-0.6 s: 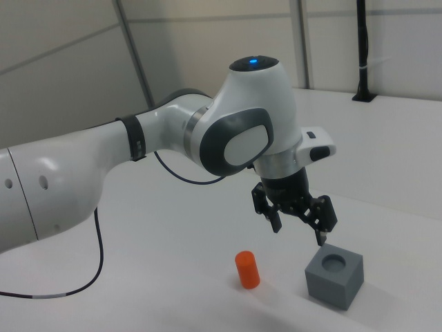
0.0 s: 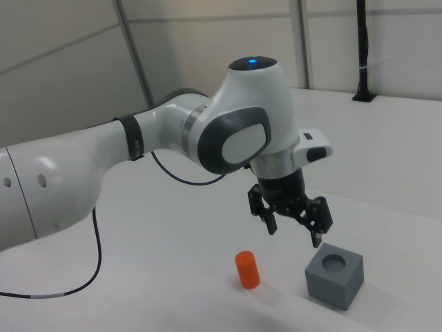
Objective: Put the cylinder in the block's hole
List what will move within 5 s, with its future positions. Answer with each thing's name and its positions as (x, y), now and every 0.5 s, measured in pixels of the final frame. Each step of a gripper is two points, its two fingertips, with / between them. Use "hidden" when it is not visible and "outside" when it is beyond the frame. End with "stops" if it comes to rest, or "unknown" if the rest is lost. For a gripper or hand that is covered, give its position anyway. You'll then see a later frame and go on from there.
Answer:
orange cylinder: (247, 270) (247, 270) (247, 270) (247, 266) (248, 259) (279, 255) (318, 252) (331, 253) stops
gripper: (317, 245)/(277, 233) (270, 237)/(232, 230) (254, 256)/(219, 252) (261, 267)/(228, 263) (254, 260)/(236, 259) (301, 216)/(282, 212) (334, 246)/(314, 240) (338, 248)/(318, 242) (347, 252)/(320, 243) (338, 240)/(299, 228) (304, 228)/(265, 219)

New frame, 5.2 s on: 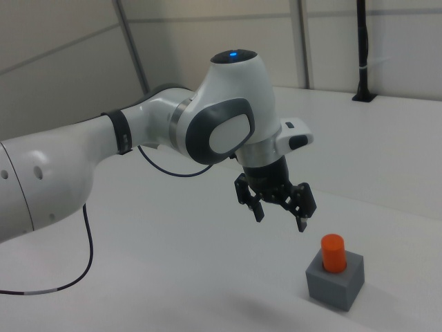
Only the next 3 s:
gripper: (302, 229)/(263, 220) (304, 232)/(265, 223) (307, 235)/(268, 227) (309, 237)/(270, 228) stops

